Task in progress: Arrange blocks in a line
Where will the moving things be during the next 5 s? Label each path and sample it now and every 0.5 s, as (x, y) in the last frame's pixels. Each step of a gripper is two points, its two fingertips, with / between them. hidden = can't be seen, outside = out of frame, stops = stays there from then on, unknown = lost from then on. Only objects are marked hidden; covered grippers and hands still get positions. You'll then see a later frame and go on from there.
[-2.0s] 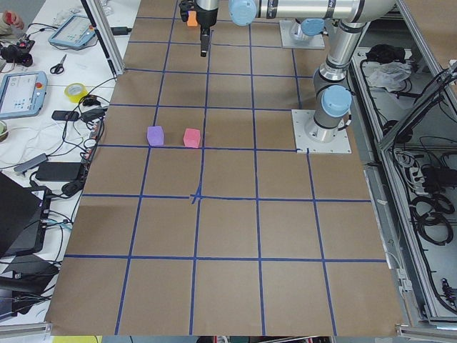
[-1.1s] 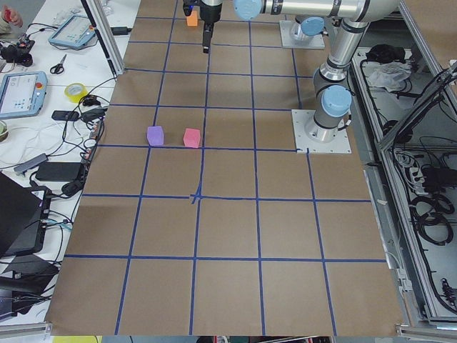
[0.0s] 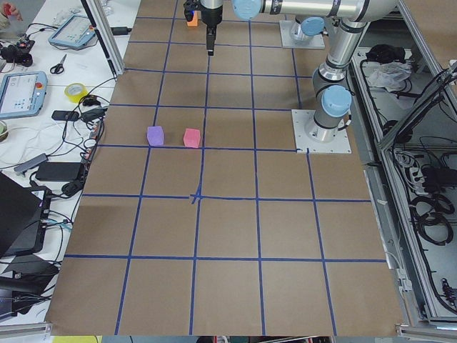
robot's right gripper: outside outside outside outside outside outside outside outside outside outside (196, 5)/outside

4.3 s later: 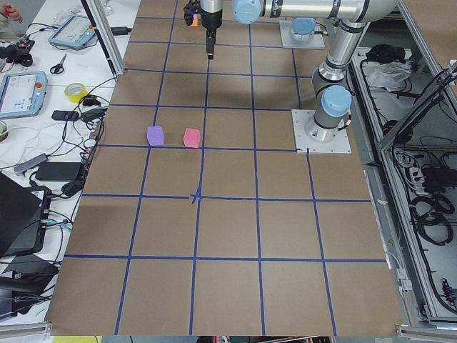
orange block: (192, 19) (192, 19) (192, 19) (192, 19) (192, 19) (192, 19) (187, 27) (184, 44) (182, 60) (184, 67) (185, 72)
robot's right gripper: outside outside (192, 14)/(193, 7) (189, 19)/(190, 11) (188, 22)/(190, 15) (189, 21)/(189, 17) (184, 28)/(184, 23) (181, 47)/(181, 41) (179, 65)/(180, 59) (181, 73)/(182, 67) (181, 75)/(183, 67)

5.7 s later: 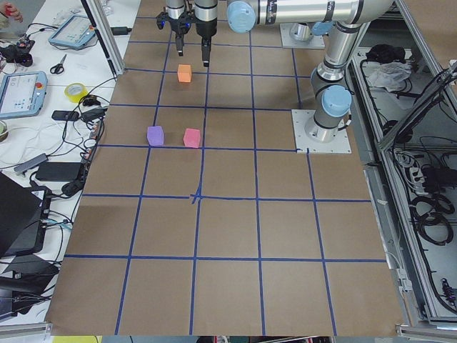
orange block: (184, 73) (184, 73) (184, 73) (184, 73) (184, 73) (184, 73) (184, 72) (184, 71) (181, 76) (176, 86) (174, 100)
robot's left gripper: (206, 67)/(207, 53) (198, 70)/(198, 56) (190, 67)/(191, 54) (184, 69)/(186, 57) (178, 75)/(179, 63) (180, 77)/(181, 64) (181, 79)/(182, 67) (182, 78)/(183, 71) (180, 77)/(181, 70) (174, 91)/(175, 83) (170, 107)/(172, 98)
robot's right gripper: (181, 58)/(182, 49) (188, 19)/(189, 10) outside outside stops

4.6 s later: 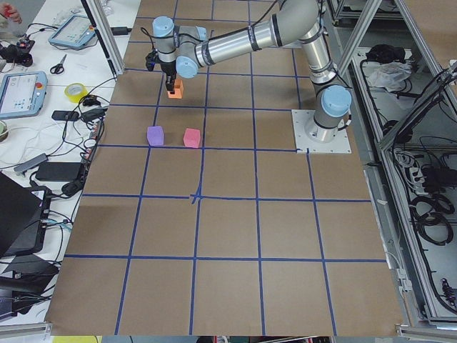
orange block: (175, 89) (174, 104) (173, 116) (173, 123) (173, 131) (174, 134) (175, 135) stops
robot's left gripper: (173, 94)/(174, 86) (170, 111)/(172, 102) (170, 122)/(172, 113) (168, 131)/(171, 122) (170, 137)/(172, 127) (170, 139)/(172, 130) (172, 140)/(174, 131) (174, 142)/(175, 133) (173, 144)/(174, 132) (172, 142)/(173, 128) (176, 127)/(178, 111)

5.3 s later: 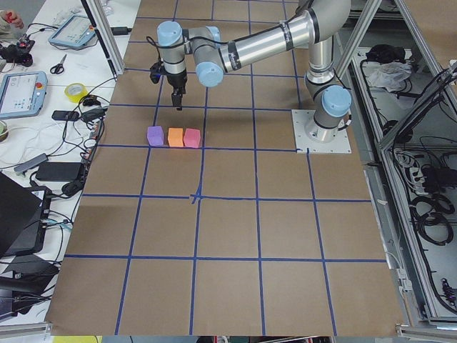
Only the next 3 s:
robot's left gripper: (180, 110)/(183, 95) (189, 85)/(194, 71) (200, 73)/(205, 59) (209, 60)/(213, 47) (211, 56)/(215, 43) stops

